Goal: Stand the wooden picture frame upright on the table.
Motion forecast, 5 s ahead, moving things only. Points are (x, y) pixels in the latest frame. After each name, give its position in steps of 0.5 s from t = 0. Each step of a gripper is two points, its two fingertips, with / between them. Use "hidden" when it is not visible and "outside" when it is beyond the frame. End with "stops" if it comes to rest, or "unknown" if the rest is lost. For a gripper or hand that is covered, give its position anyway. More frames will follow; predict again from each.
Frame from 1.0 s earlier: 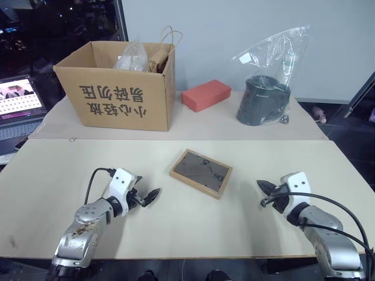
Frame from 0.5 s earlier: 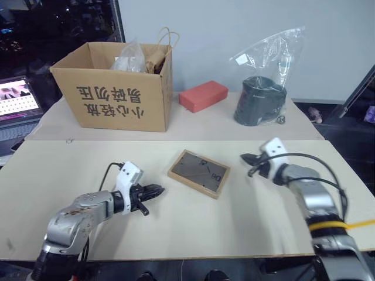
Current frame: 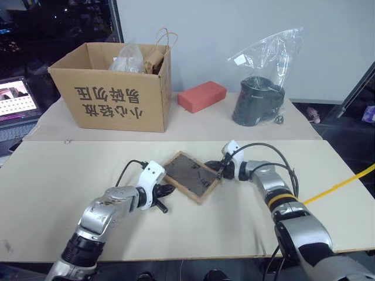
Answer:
wooden picture frame: (190, 177) (174, 185) (169, 188) (165, 194) (170, 195) (173, 196) (174, 195) (177, 191) (179, 188) (183, 184) (188, 179)
left gripper: (175, 187)/(173, 186) (152, 187)/(149, 185) (150, 185)/(148, 183) (150, 184)/(147, 183) (150, 191)/(148, 189) (146, 192)/(144, 191) (142, 192)/(139, 193) (155, 196)/(151, 197) (168, 199)/(162, 202) (175, 198)/(169, 202) (180, 193)/(175, 197)
right gripper: (204, 163)/(205, 164) (198, 184)/(199, 185) (195, 182)/(196, 183) (190, 188)/(191, 189) (195, 181)/(196, 182) (203, 178)/(203, 180) (214, 178)/(215, 180) (208, 188)/(209, 190) (202, 199)/(203, 200) (198, 200)/(201, 198) (194, 195)/(202, 183)

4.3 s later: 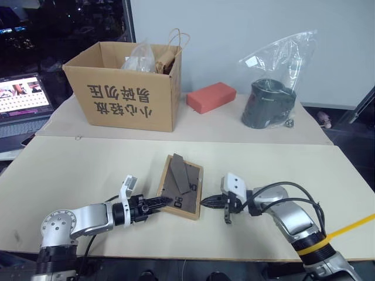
wooden picture frame: (180, 187) (186, 181) (192, 175) (199, 172) (188, 170) (189, 165) (192, 160) (193, 162) (193, 160) (202, 132) (207, 144)
left gripper: (173, 200)/(167, 204) (178, 195)/(172, 199) (184, 190)/(178, 195) (190, 186)/(184, 191) (178, 184)/(172, 189) (179, 180)/(173, 185) (182, 176)/(176, 182) (183, 179)/(177, 184) (167, 179)/(161, 187) (147, 177)/(138, 176) (144, 178)/(133, 174)
right gripper: (200, 202)/(200, 204) (196, 197)/(201, 189) (192, 192)/(202, 174) (191, 192)/(208, 161) (206, 189)/(207, 164) (214, 157)/(211, 158) (216, 126)/(213, 148) (205, 138)/(207, 153) (207, 140)/(209, 153) (206, 126)/(206, 137) (208, 151)/(207, 157)

